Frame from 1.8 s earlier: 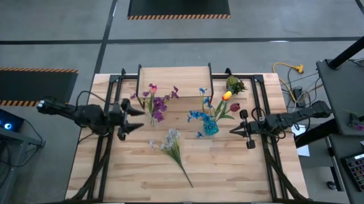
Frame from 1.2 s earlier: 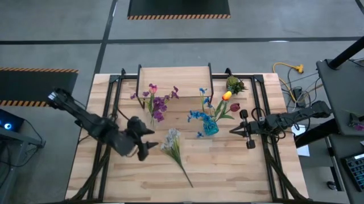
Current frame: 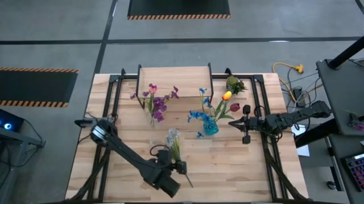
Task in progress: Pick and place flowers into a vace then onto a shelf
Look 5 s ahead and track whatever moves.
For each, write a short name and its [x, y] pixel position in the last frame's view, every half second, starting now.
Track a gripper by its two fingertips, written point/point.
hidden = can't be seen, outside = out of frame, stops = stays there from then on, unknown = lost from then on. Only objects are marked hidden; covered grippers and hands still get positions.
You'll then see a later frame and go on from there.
white flower bunch: [172, 148] [173, 148] [173, 148] [172, 147] [174, 146] [175, 142] [179, 139] [189, 142] [167, 134] [145, 126] [139, 119]
robot's left gripper: [172, 160]/[181, 161] [171, 157]/[180, 157] [174, 156]/[182, 156] [174, 156]/[180, 156] [176, 158]/[177, 158] [172, 158]/[172, 158] [169, 149]/[169, 149] [178, 149]/[178, 149] [172, 147]/[172, 147] [146, 126]/[146, 126] [137, 114]/[137, 114]

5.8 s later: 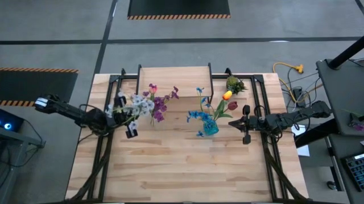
white flower bunch: [135, 109] [139, 107] [138, 103] [143, 96] [150, 97] [151, 97] [150, 98] [148, 99] [147, 101] [146, 103] [145, 103]
robot's left gripper: [140, 110]/[140, 110] [141, 108]/[141, 108] [141, 106]/[141, 106] [144, 101]/[144, 101] [151, 104]/[151, 104] [153, 106]/[153, 106] [152, 106]/[152, 106] [150, 104]/[152, 107] [148, 103]/[150, 107] [143, 103]/[145, 108] [140, 103]/[142, 108]

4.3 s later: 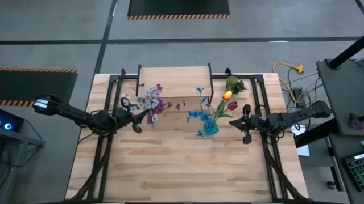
robot's left gripper: [145, 103]/[148, 108] [141, 103]/[143, 108] [139, 109]/[140, 115] [138, 112]/[139, 117] [139, 114]/[140, 119] [142, 115]/[144, 124] [147, 115]/[151, 125] [149, 113]/[153, 123] [149, 112]/[153, 121] [150, 111]/[155, 120] [152, 111]/[157, 120]

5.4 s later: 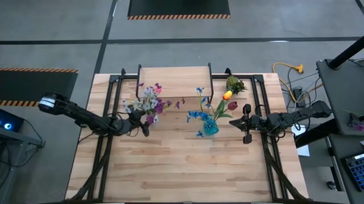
white flower bunch: [146, 104] [149, 100] [153, 97] [154, 91] [145, 70] [140, 60] stops
clear vase with purple flowers: [152, 117] [154, 115] [156, 112] [156, 106] [152, 89] [149, 78] stops
robot's left gripper: [152, 111]/[156, 117] [153, 112]/[156, 116] [158, 108]/[161, 113] [157, 96]/[161, 101] [148, 79]/[153, 83] [145, 72]/[151, 74] [145, 72]/[150, 74] [144, 72]/[151, 74] [142, 70]/[150, 75] [136, 73]/[145, 78] [145, 92]/[149, 99]

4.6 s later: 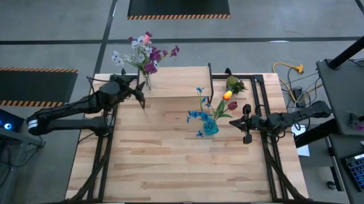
robot's left gripper: [135, 75]/[143, 80] [147, 98]/[149, 104] [149, 112]/[149, 113] [146, 115]/[146, 115] [143, 115]/[143, 115] stops
robot's right gripper: [229, 122]/[229, 122] [229, 123]/[229, 123] [229, 123]/[229, 123] [229, 123]/[229, 123] [229, 127]/[229, 124] [225, 135]/[224, 123] [221, 133]/[221, 120] [215, 133]/[216, 120] [208, 131]/[211, 118] [207, 130]/[210, 119] [208, 128]/[210, 121]

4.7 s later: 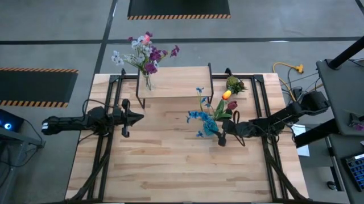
blue vase with flowers: [210, 125] [207, 116] [203, 108] [198, 92] [194, 79] [192, 78] [189, 77] stops
robot's right gripper: [208, 129]/[210, 120] [208, 128]/[210, 121] [201, 118]/[204, 111] [197, 91]/[201, 84] [188, 75]/[191, 68] [184, 74]/[188, 68] [185, 74]/[188, 68] [185, 76]/[189, 67] [187, 76]/[192, 66] [198, 80]/[203, 68] [210, 107]/[212, 96]

